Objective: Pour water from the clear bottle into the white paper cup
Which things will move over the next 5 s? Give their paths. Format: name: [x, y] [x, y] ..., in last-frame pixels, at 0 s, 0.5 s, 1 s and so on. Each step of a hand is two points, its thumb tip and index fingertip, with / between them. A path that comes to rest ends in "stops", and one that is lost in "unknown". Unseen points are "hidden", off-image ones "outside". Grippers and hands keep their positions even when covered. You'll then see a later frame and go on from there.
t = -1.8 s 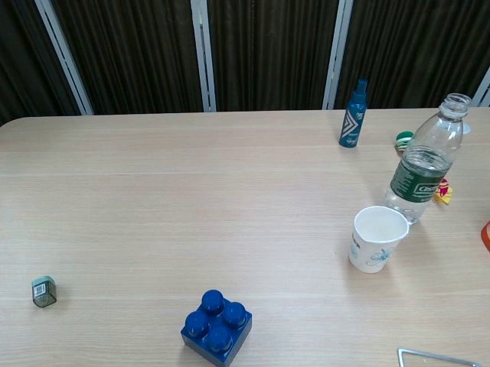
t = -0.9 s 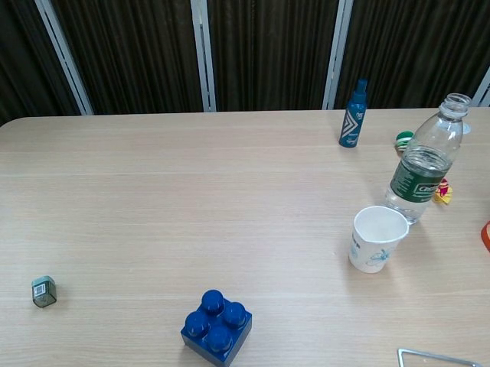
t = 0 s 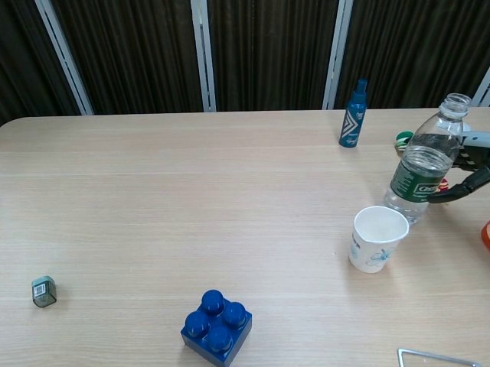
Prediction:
clear water bottle with green label: [426, 161] [423, 161] [419, 161] [423, 153] [461, 144] [485, 149] [480, 174] [470, 183] [461, 180] [456, 176] [455, 171]
five-fingered robot hand: [427, 199]/[410, 138] [401, 188]/[389, 135] [394, 190]/[384, 138] [394, 171]/[396, 147] [452, 172]/[437, 131] [481, 184]/[462, 130] [469, 206]/[452, 151] [461, 211]/[439, 159] [456, 206]/[431, 155] [455, 199]/[428, 149] [457, 193]/[429, 143]

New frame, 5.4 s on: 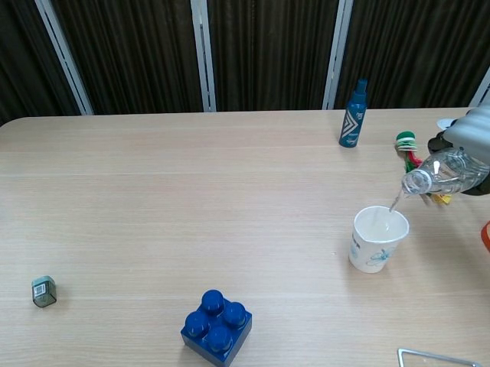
clear water bottle with green label: [456, 171] [457, 171] [457, 171] [452, 158] [434, 138] [408, 134] [403, 141] [405, 149] [413, 154] [426, 157] [430, 157]
five-fingered robot hand: [461, 192]/[430, 141] [464, 192]/[431, 142] [465, 192]/[431, 142] [447, 185]/[426, 132] [412, 169]/[406, 125] [379, 157]/[382, 127] [374, 161]/[379, 133] [375, 168]/[381, 134] [384, 175]/[386, 119] [414, 183]/[412, 119] outside

